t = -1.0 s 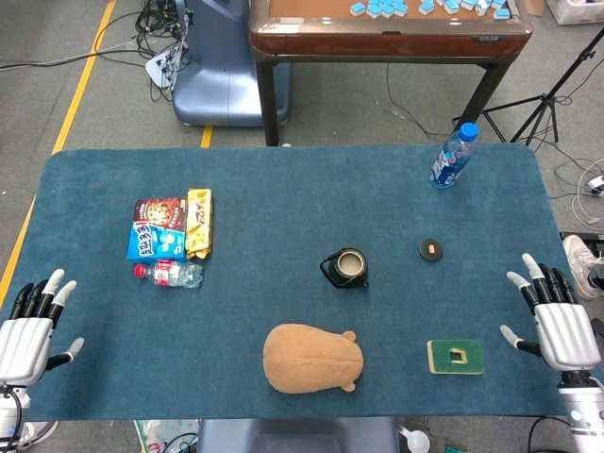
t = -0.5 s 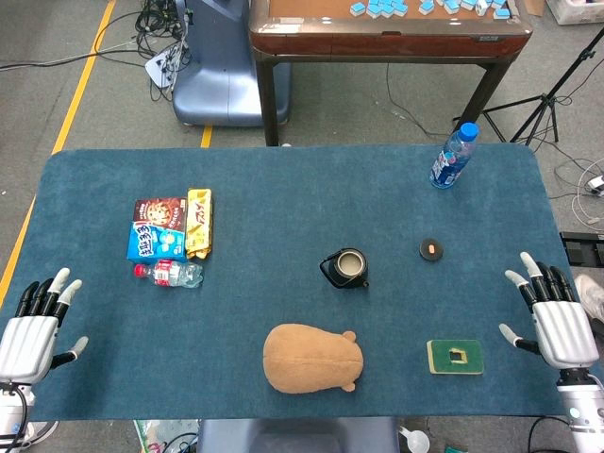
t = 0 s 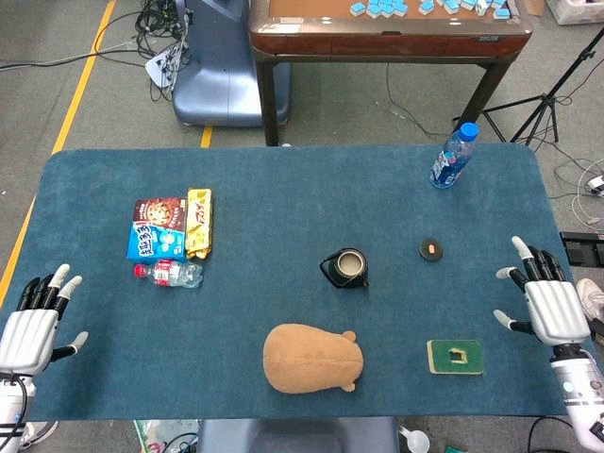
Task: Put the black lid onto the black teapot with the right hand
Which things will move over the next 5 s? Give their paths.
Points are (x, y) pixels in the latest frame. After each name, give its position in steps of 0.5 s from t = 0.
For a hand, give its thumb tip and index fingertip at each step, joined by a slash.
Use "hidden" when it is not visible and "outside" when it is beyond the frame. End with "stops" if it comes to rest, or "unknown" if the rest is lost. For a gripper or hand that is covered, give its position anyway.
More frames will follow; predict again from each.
left robot hand: (86, 334)/(79, 278) (85, 330)/(79, 276) (84, 328)/(78, 274) (82, 324)/(78, 270) (80, 319)/(74, 265) stops
right robot hand: (496, 313)/(498, 275) (485, 296)/(485, 260) (470, 278)/(468, 243) (454, 266)/(452, 234) (442, 261)/(440, 230) (437, 262)/(434, 232) (432, 262)/(429, 235) (430, 263)/(427, 237) stops

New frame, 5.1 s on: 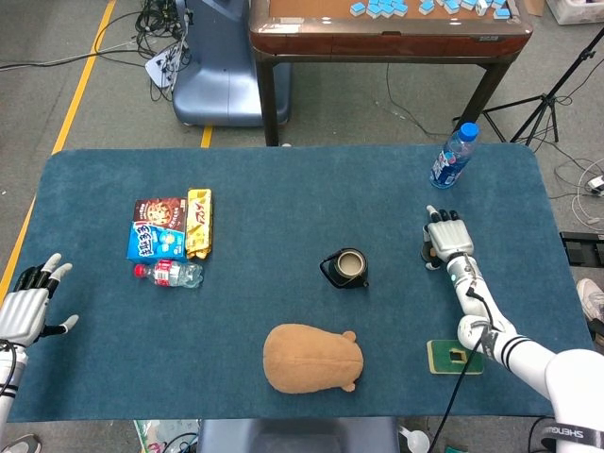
black round lid: (432, 250) (428, 250) (421, 248) (408, 244) (389, 242) (373, 247) (360, 253) (357, 257) (351, 261) stops
left robot hand: (76, 317)/(71, 265) (75, 317)/(69, 265) (72, 317)/(65, 265) (68, 318)/(59, 265) (63, 320)/(55, 268) (59, 323)/(49, 271) (53, 327)/(41, 274) (48, 331)/(36, 278) (47, 331)/(35, 278) (44, 332)/(31, 279) (52, 328)/(40, 275)
right robot hand: (428, 264)/(426, 241) (424, 263)/(423, 239) (418, 262)/(416, 237) (405, 259)/(402, 234) (387, 257)/(382, 232) (372, 264)/(366, 238) (360, 269)/(351, 243) (359, 273)/(347, 246) (359, 272)/(343, 233) (360, 269)/(346, 227) (409, 279)/(402, 238)

